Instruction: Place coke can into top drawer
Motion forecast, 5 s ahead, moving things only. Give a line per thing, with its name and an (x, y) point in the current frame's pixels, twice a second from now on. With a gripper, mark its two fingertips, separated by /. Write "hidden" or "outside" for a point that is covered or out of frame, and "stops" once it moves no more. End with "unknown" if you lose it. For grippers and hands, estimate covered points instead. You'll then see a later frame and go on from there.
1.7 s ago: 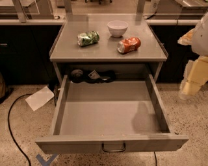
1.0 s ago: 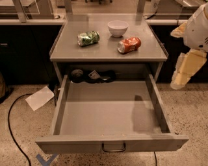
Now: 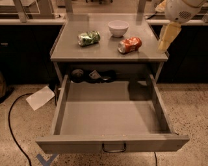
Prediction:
robot gripper with yellow fingers: (160, 52)/(156, 9) (154, 51)/(149, 11) (149, 50)/(143, 13) (142, 49)/(136, 14) (136, 51)/(130, 16) (131, 52)/(125, 19) (131, 55)/(125, 23) (131, 58)/(126, 28) (130, 58)/(126, 33) (128, 56)/(125, 37) (126, 51)/(123, 37)

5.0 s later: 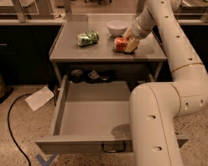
red coke can: (125, 45) (126, 41) (126, 37) (124, 41) (123, 46) (125, 50) (123, 63) (118, 78) (115, 86) (113, 92) (110, 102)
robot gripper with yellow fingers: (126, 51)/(123, 37) (126, 48)/(124, 33) (126, 46)/(126, 30) (124, 51)/(124, 33) (123, 56)/(123, 38) (124, 60)/(125, 43) (122, 73)/(124, 56) (117, 88)/(120, 72) (115, 95)/(117, 79) (112, 101)/(115, 86) (110, 110)/(113, 95)

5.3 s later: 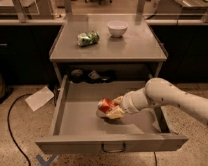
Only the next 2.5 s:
red coke can: (109, 108) (108, 113) (108, 114) (108, 114) (106, 115) (104, 117)
robot gripper with yellow fingers: (108, 116)/(111, 102) (107, 121)/(111, 106) (107, 123)/(111, 108) (107, 123)/(111, 108) (106, 126)/(113, 106) (106, 130)/(115, 104)

